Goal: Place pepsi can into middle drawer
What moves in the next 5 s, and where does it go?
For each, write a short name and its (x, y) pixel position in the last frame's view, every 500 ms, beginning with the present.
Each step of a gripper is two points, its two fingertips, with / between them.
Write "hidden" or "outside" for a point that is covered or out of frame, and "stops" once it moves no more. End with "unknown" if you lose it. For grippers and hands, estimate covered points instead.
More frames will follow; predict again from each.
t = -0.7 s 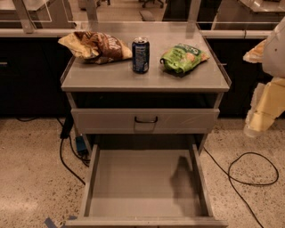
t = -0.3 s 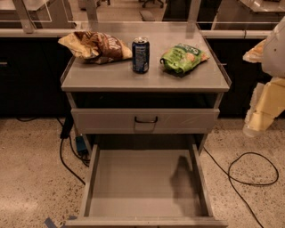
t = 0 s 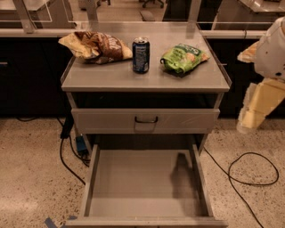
robot gripper: (244, 130)/(239, 57) (220, 119)/(218, 53) (202, 105)/(201, 44) (193, 95)/(191, 36) (191, 89)/(186, 33) (183, 85)/(176, 31) (176, 82)/(167, 31) (169, 78)/(158, 30) (162, 72)/(149, 22) (155, 71)/(142, 22) (153, 72)/(140, 25)

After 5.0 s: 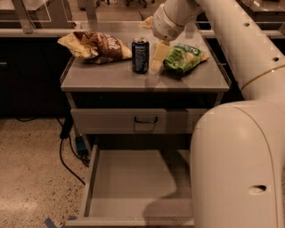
blue pepsi can: (141, 55) (141, 55) (141, 55) (141, 56) (141, 57) (141, 57) (142, 57) (141, 49) (140, 38) (144, 29) (155, 25)
robot gripper: (153, 72)/(140, 25) (148, 73)/(135, 28) (144, 75)/(130, 32) (138, 67)/(130, 36) (132, 59)/(130, 39) (132, 57)/(130, 40) (134, 57)/(131, 39) (131, 49)/(126, 31) (128, 37)/(123, 20) (128, 27)/(123, 11) (132, 18)/(129, 6)

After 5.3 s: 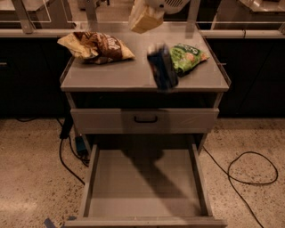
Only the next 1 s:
blue pepsi can: (163, 67) (179, 191) (174, 178)
robot gripper: (134, 30)/(131, 24) (134, 48)/(131, 42) (134, 47)/(131, 41)

